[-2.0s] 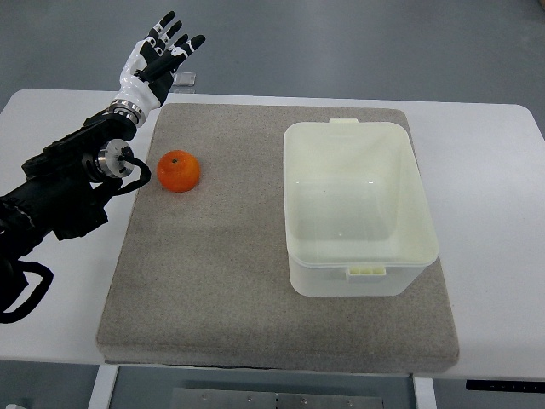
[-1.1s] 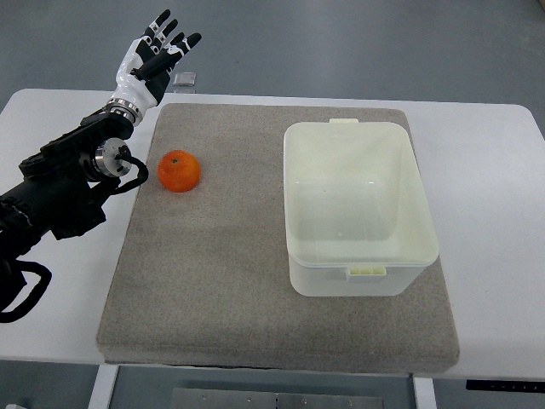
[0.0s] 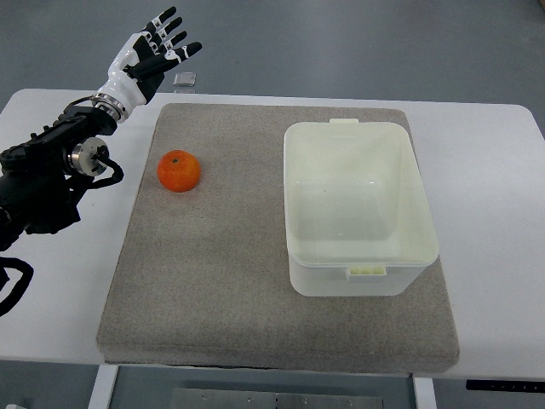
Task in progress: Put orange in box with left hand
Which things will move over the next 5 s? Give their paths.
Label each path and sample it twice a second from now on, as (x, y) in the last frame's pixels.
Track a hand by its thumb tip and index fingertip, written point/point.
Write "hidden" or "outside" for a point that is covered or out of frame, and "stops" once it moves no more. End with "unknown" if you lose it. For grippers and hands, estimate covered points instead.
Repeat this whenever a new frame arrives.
orange: (179, 171) (179, 171) (179, 171) (179, 171) (179, 171) (179, 171) (179, 171) (179, 171) (175, 174) (171, 176) (178, 151)
white and black robot hand: (200, 45)/(175, 9) (208, 90)/(202, 35) (188, 144)/(223, 91) (173, 168)/(222, 124) (160, 184)/(216, 152) (153, 191)/(212, 163) (152, 192)/(211, 164) (152, 193)/(209, 165) (154, 194)/(202, 170) (156, 195)/(196, 176) (164, 170)/(203, 151)

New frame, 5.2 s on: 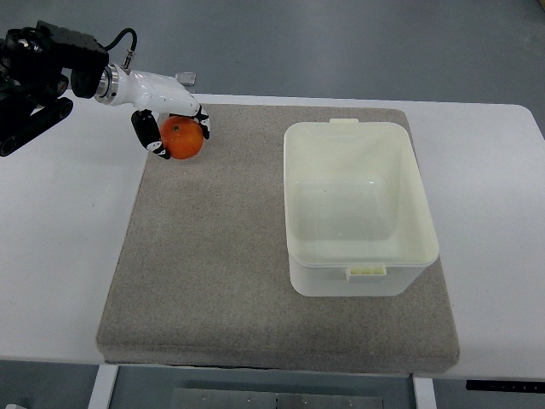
orange: (181, 137) (203, 110) (260, 106) (301, 129) (327, 169) (333, 188) (327, 211) (315, 248) (312, 263) stops
white and black robot hand: (168, 158)/(207, 138) (190, 133)/(230, 110) (243, 129)/(291, 107) (281, 152)/(333, 133) (304, 190)/(359, 176) (310, 208)/(365, 195) (311, 208)/(378, 189) (309, 189)/(390, 159) (259, 125)/(327, 77) (216, 83)/(250, 19) (211, 71)/(209, 3)

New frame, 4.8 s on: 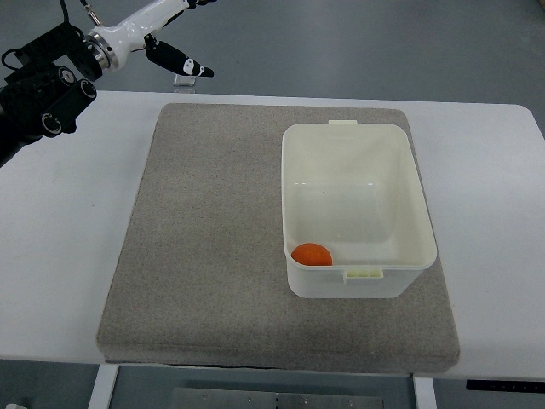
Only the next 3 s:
white and black robot hand: (212, 74)/(216, 0) (210, 66)/(195, 7) (202, 58)/(173, 13) (183, 50)/(151, 14) (164, 42)/(128, 16) (158, 37)/(131, 16) (132, 28)/(104, 14)

